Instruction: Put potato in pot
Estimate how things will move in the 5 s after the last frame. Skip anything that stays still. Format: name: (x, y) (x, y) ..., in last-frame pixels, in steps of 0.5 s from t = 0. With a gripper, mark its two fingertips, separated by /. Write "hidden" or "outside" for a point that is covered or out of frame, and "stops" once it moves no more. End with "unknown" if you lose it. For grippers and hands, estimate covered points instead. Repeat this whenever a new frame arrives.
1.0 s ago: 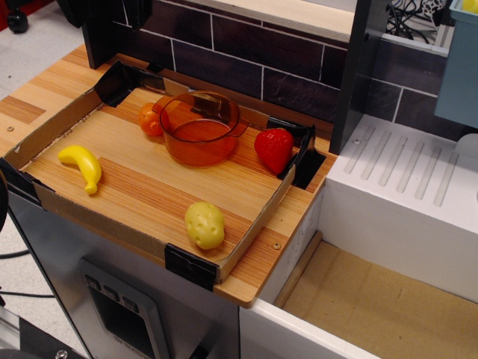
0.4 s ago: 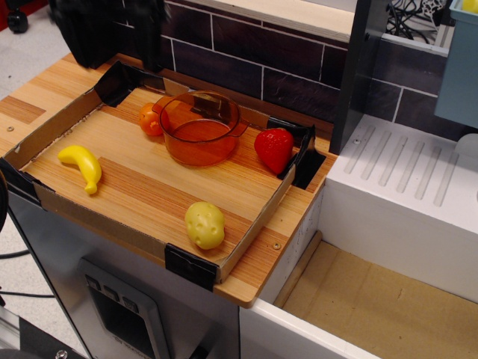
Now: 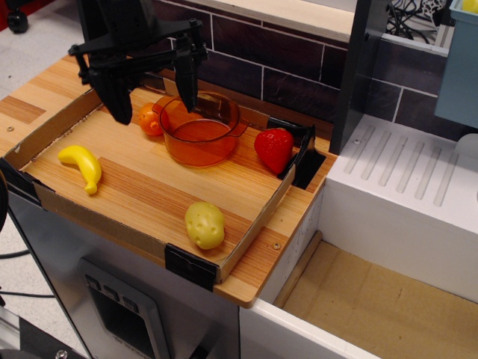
yellow-green potato: (205, 225) (205, 225) (205, 225) (205, 225) (205, 225) (207, 227) (193, 174) (181, 88) (176, 74) (183, 90) (190, 138)
orange toy carrot: (154, 119) (154, 119) (154, 119) (154, 119) (154, 119) (154, 119) (154, 119) (154, 119) (154, 119) (150, 119) (132, 117)
black robot gripper: (125, 122)/(190, 110) (157, 177)/(225, 169) (152, 195)/(217, 189) (159, 210)/(224, 205) (170, 236)/(233, 233) (180, 249)/(232, 249) (169, 203)/(222, 200) (163, 115)/(211, 106) (161, 104)/(206, 93) (166, 109)/(210, 98) (162, 102)/(220, 89)

